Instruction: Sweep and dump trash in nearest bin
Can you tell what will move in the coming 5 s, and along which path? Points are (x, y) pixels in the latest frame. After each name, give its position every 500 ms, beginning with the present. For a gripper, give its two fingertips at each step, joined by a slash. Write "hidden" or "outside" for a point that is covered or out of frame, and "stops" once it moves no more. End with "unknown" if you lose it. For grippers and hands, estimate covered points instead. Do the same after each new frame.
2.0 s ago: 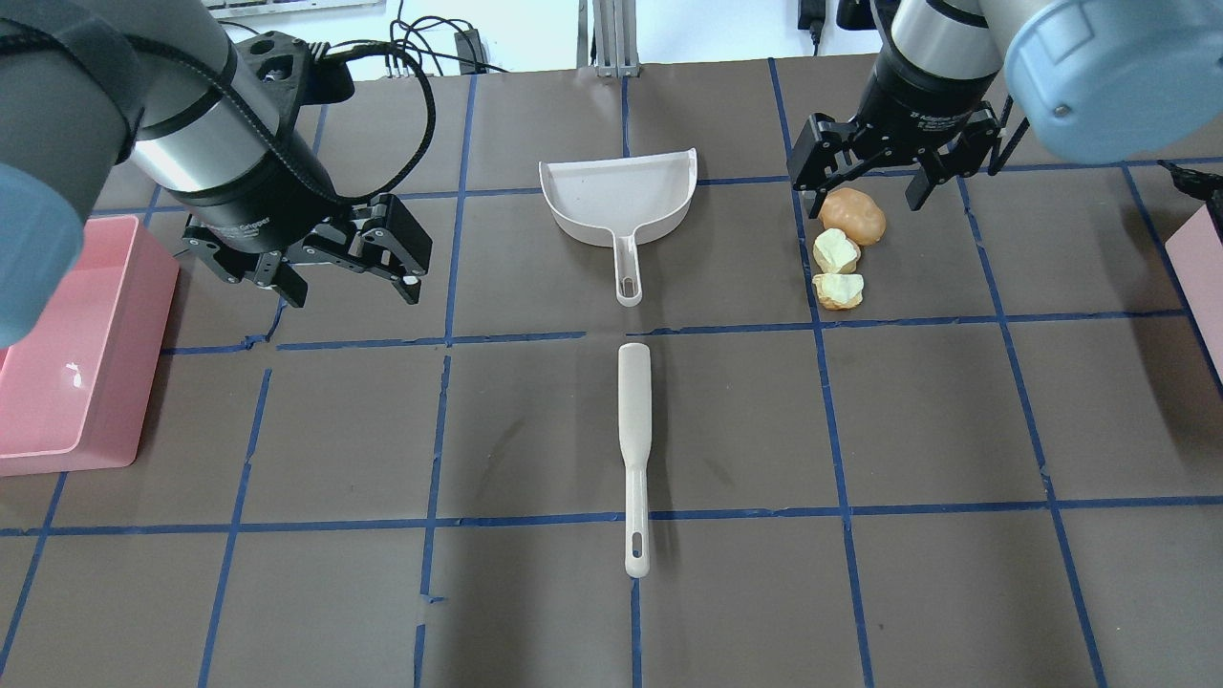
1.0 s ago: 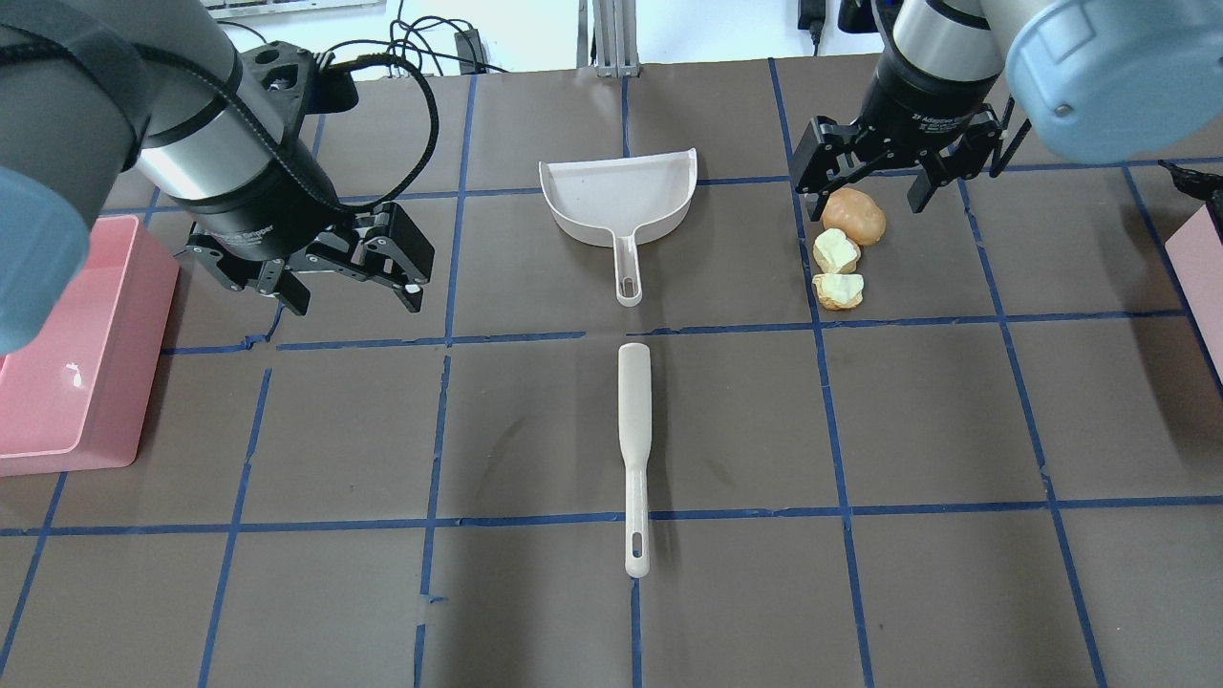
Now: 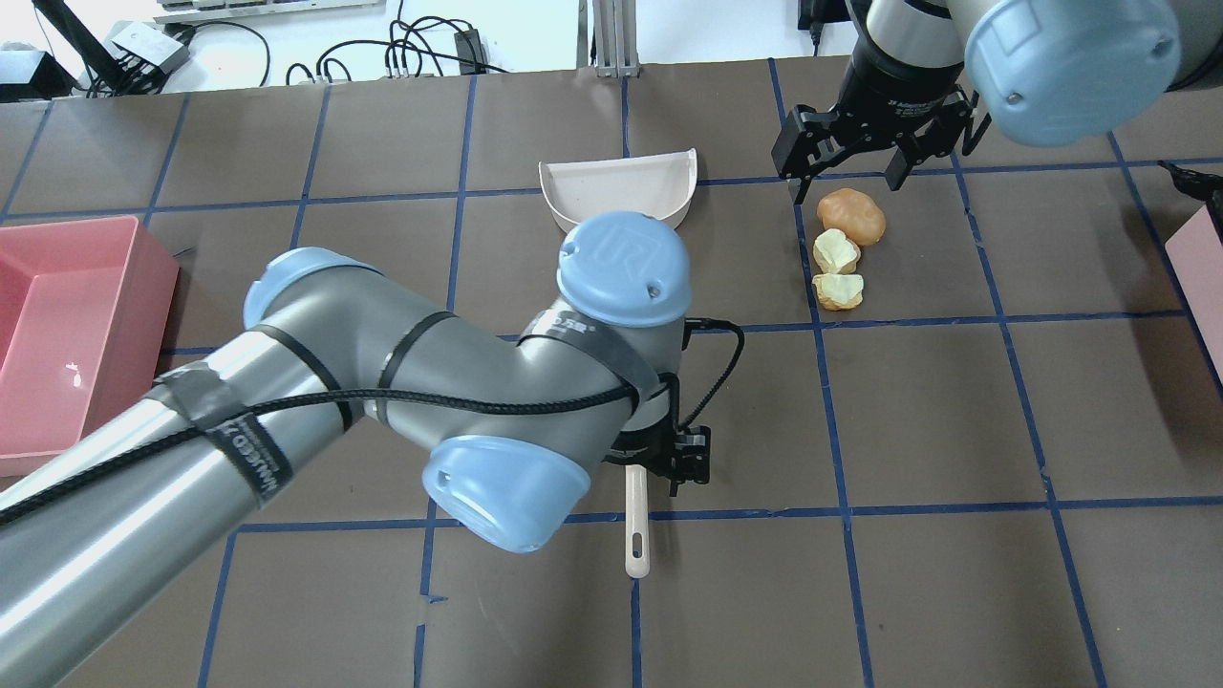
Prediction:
white hand brush: (634, 451) (634, 451) (636, 452) (641, 453) (644, 453) (600, 446) (545, 418) (458, 326) (387, 215) (404, 133) (411, 129)
robot's left gripper: (584, 474)/(670, 486) (607, 513)/(686, 529) (607, 527)/(680, 543) (626, 534)/(662, 541) (632, 535)/(655, 539) (610, 530)/(634, 535) (521, 525)/(548, 528) (430, 424)/(458, 425) (357, 320)/(386, 318) (380, 239)/(410, 238) (385, 233)/(415, 233)
robot's right gripper: (798, 197)/(886, 186) (796, 196)/(883, 184) (795, 196)/(882, 185) (794, 197)/(881, 185) (794, 197)/(880, 186) (791, 204)/(878, 193) (773, 220)/(856, 206) (741, 237)/(822, 222) (657, 256)/(733, 241) (595, 288)/(665, 277) (595, 296)/(661, 287)

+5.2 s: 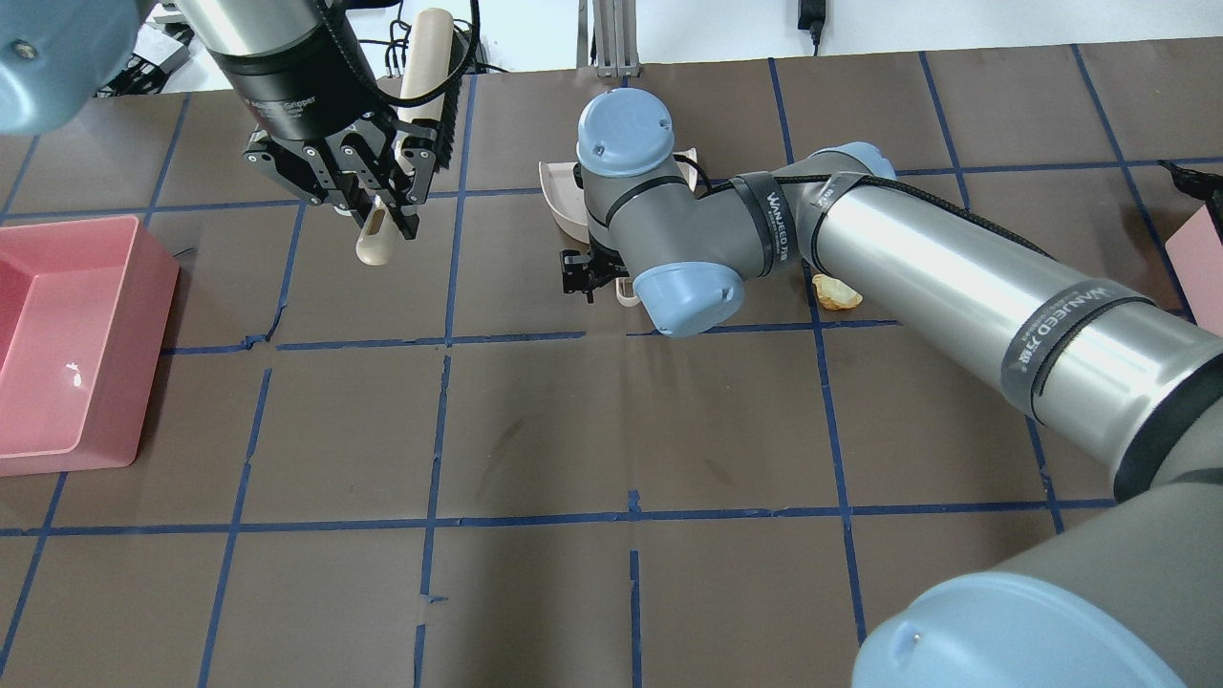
white dustpan: (619, 206) (619, 206) (619, 206) (618, 206) (616, 206) (614, 206) (623, 198) (640, 183) (657, 169) (796, 153) (934, 161)
robot's right gripper: (594, 296)/(658, 289) (611, 286)/(666, 282) (614, 291)/(660, 288) (615, 293)/(653, 290) (618, 289)/(648, 286) (617, 291)/(649, 289) (621, 291)/(645, 289) (638, 279)/(662, 275) (715, 245)/(739, 236) (890, 221)/(912, 207) (1080, 225)/(1096, 208)

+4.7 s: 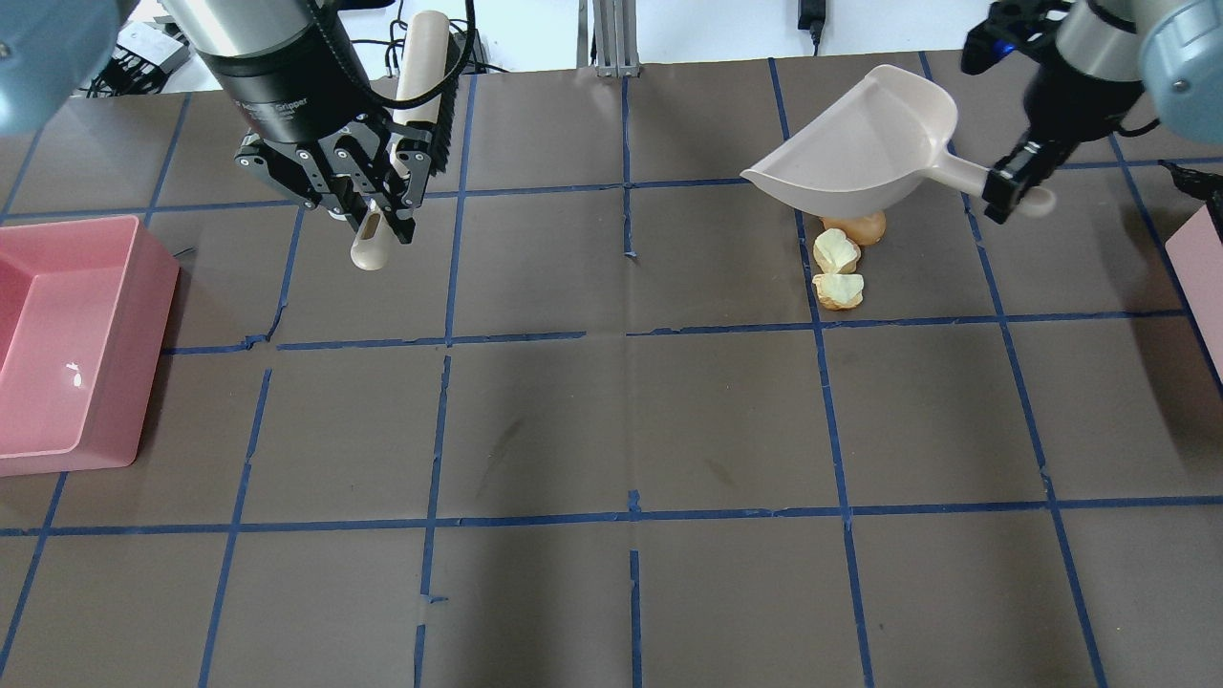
white hand brush: (407, 130) (407, 132) (407, 134) (407, 136) (432, 144) (539, 174) (705, 238) (755, 271) (805, 303) (817, 309) (827, 314)
white dustpan: (873, 149) (977, 170) (1020, 180) (1024, 211) (1023, 236) (991, 240) (970, 244) (962, 243) (954, 241) stops
robot's left gripper: (381, 238)/(411, 237) (380, 241)/(411, 240) (381, 241)/(412, 241) (380, 243)/(411, 242) (388, 251)/(418, 251) (521, 269)/(549, 271) (685, 326)/(709, 333) (780, 347)/(803, 351) (831, 377)/(852, 375) (868, 366)/(887, 359) (884, 378)/(902, 369)
robot's right gripper: (985, 219)/(1005, 204) (1136, 229)/(1149, 211) (1190, 214)/(1195, 194) (1198, 214)/(1194, 192) (1188, 229)/(1180, 207) (1144, 222)/(1135, 202) (1120, 227)/(1112, 207) (1115, 229)/(1109, 209) (1101, 227)/(1095, 207) stops

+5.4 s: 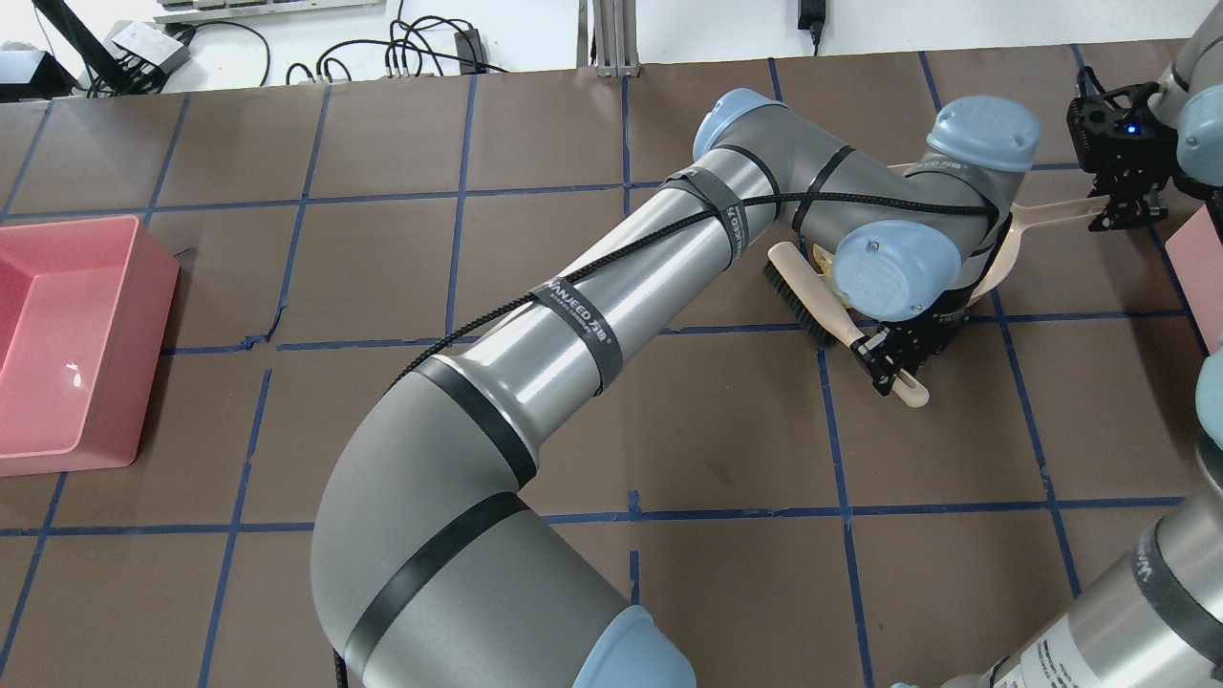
white hand brush: (837, 319) (860, 318) (882, 317) (907, 317) (917, 306) (921, 283) (872, 249) (821, 219) (832, 227) (842, 235) (859, 243)
pale bread chunk: (835, 250) hidden hidden hidden hidden hidden hidden (908, 222) (910, 222) (912, 223) (924, 224)
pale bread chunk: (847, 287) hidden hidden hidden hidden hidden hidden (931, 285) stops
robot's left gripper: (884, 387)/(903, 379) (889, 390)/(908, 383) (900, 393)/(921, 389) (906, 391)/(929, 390) (901, 384)/(925, 388) (898, 373)/(925, 375) (836, 318)/(859, 311) (846, 294)/(865, 284) (849, 301)/(868, 292) (849, 309)/(869, 303) (851, 320)/(872, 319)

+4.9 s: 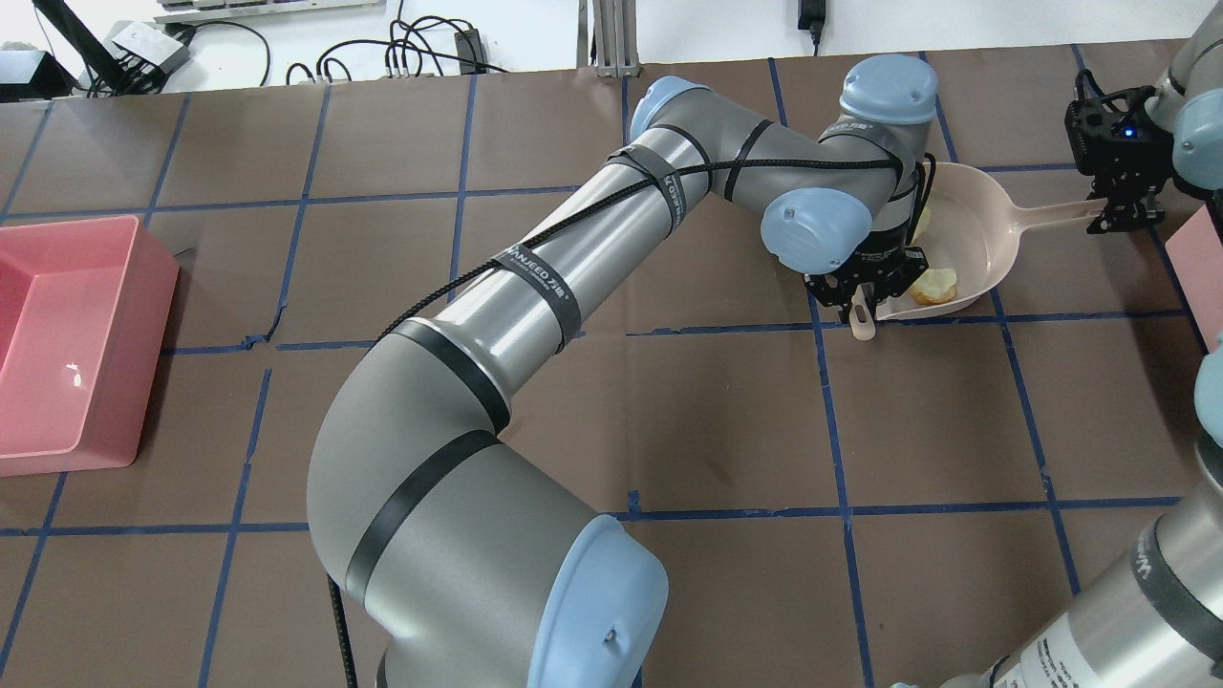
white hand brush: (850, 241) (885, 249) (900, 250) (839, 242) (778, 234) (717, 240) (658, 343) (626, 406) (633, 413) (641, 419) (643, 424)
white dustpan: (952, 239) (952, 239) (952, 239) (952, 238) (952, 236) (955, 232) (979, 209) (994, 195) hidden hidden hidden
round brown bread roll: hidden hidden (944, 208) (933, 207) (923, 206) (918, 202) (951, 184) (971, 174) hidden hidden hidden
pale bread chunk: (913, 224) (955, 227) (980, 237) (975, 239) (970, 241) (968, 240) (993, 223) (1007, 212) hidden hidden hidden
pale bread chunk: (931, 285) (931, 285) (931, 285) (929, 284) (928, 283) (929, 280) (949, 258) (961, 245) hidden hidden hidden
robot's left gripper: (849, 317)/(870, 314) (859, 326)/(881, 329) (865, 322)/(887, 328) (862, 307)/(886, 313) (808, 305)/(831, 311) (672, 326)/(695, 330) (584, 435)/(607, 437) (611, 502)/(635, 503) (629, 512)/(652, 512) stops
robot's right gripper: (1097, 233)/(1091, 213) (1097, 233)/(1091, 213) (1095, 235)/(1089, 215) (1094, 235)/(1089, 216) (1094, 236)/(1088, 216) (1095, 234)/(1091, 214) (1110, 232)/(1108, 212) (1167, 219)/(1167, 198) outside outside outside

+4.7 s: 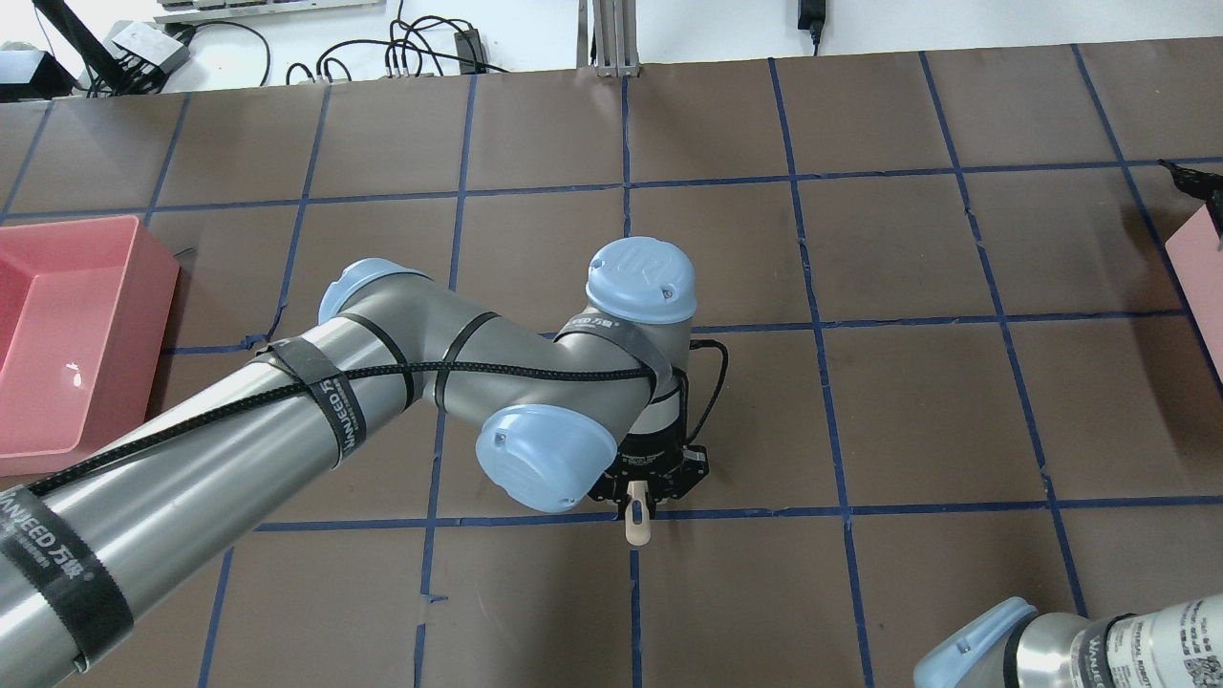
robot's left gripper: (627, 511)/(651, 510) (625, 512)/(649, 512) (624, 517)/(647, 516) (623, 519)/(646, 519) (618, 518)/(653, 516) (611, 511)/(666, 510) (603, 490)/(682, 489) (570, 403)/(650, 404) (489, 300)/(574, 296) (427, 273)/(518, 275) (412, 249)/(507, 253)

